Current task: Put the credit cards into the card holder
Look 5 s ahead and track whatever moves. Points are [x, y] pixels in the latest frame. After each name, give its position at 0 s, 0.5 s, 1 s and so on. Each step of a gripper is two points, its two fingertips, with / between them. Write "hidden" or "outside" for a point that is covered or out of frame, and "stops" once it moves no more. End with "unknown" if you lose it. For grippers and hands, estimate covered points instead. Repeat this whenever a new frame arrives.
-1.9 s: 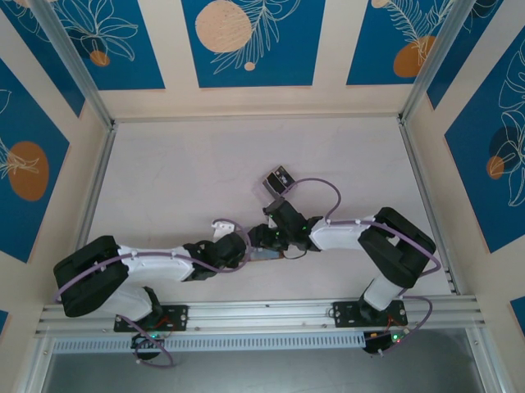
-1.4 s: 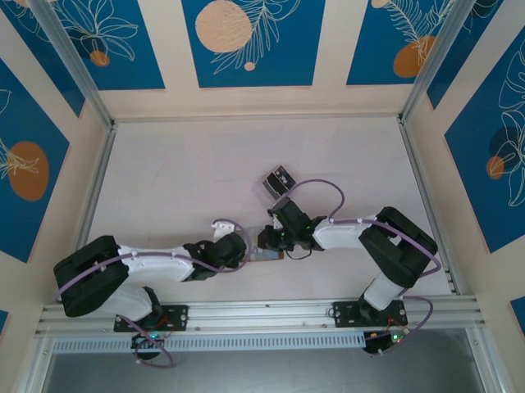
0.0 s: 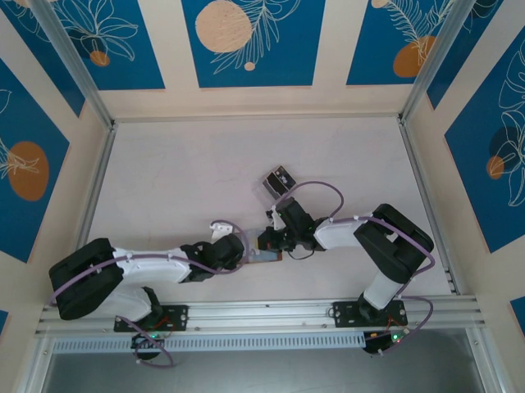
gold credit card: [260, 244] [260, 244] [261, 246] [260, 248] [258, 248] [255, 249] [254, 250] [252, 251] [250, 251] hidden hidden
robot's right gripper: [258, 247]/[258, 247] [258, 247]/[258, 247] [260, 250]/[260, 251] [259, 252]/[260, 252] [255, 253]/[255, 253] [252, 253]/[252, 253] [251, 254]/[251, 254] [248, 255]/[248, 255] stops

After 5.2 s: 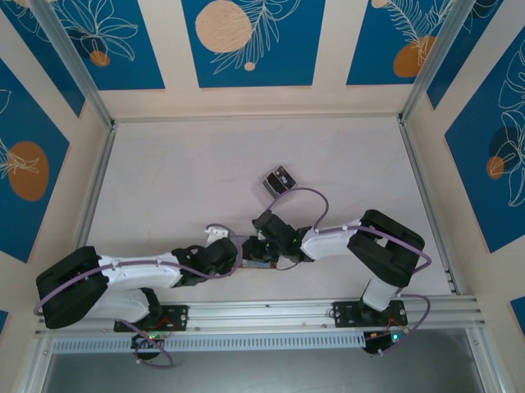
robot's right gripper: [241, 255]/[246, 256] [254, 257]/[263, 257] [264, 252]/[274, 250] [263, 251]/[268, 250] [267, 250]/[273, 248] [272, 247]/[280, 244] [269, 242]/[277, 239] [269, 243]/[275, 241] [270, 242]/[271, 242] [270, 242]/[277, 240] [272, 245]/[278, 243]

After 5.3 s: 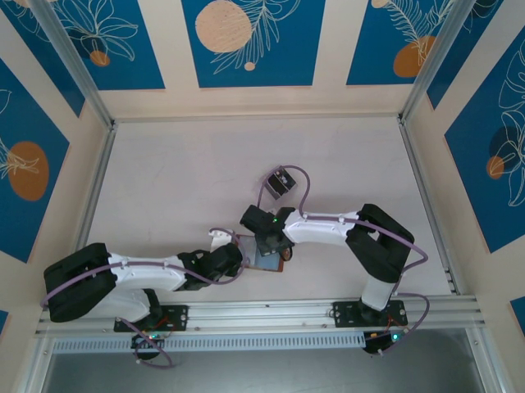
gold credit card: [268, 252] [270, 252] [272, 251] [272, 251] [269, 252] [269, 251] [270, 253] [267, 254] hidden hidden [244, 242]
robot's left gripper: [232, 255]/[232, 255] [232, 256]/[232, 256] [232, 256]/[232, 256] [231, 256]/[231, 256] [231, 256]/[231, 256] [231, 256]/[231, 256] [231, 257]/[231, 257] [231, 257]/[231, 257] [232, 257]/[232, 257] [218, 261]/[224, 261] [199, 260]/[215, 262]
robot's right gripper: [272, 244]/[274, 244] [271, 244]/[272, 244] [272, 241]/[278, 239] [273, 244]/[279, 242] [273, 245]/[281, 242] [269, 242]/[277, 239] [270, 244]/[276, 242] [271, 244]/[272, 244] [255, 243]/[257, 242] [234, 242]/[247, 240] [225, 244]/[241, 242]

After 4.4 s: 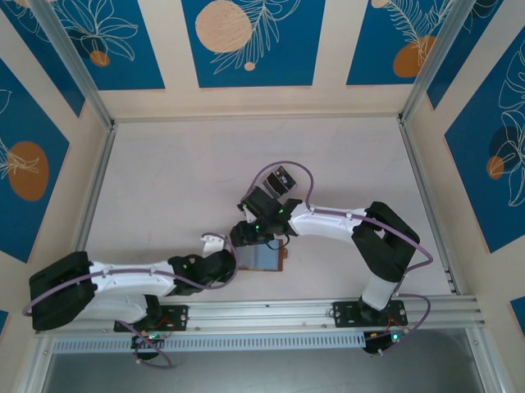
gold credit card: hidden [244, 244] [240, 233] hidden hidden hidden hidden hidden hidden hidden hidden
robot's left gripper: [222, 260]/[226, 261] [201, 260]/[215, 262] [207, 260]/[226, 263] [225, 251]/[245, 256] stops
robot's right gripper: [234, 242]/[246, 240] [228, 244]/[243, 241] [219, 234]/[236, 233] [252, 201]/[268, 199] [286, 167]/[296, 167] [284, 176]/[296, 175] [287, 175]/[295, 174] [290, 174]/[299, 173] [293, 171]/[300, 170] stops

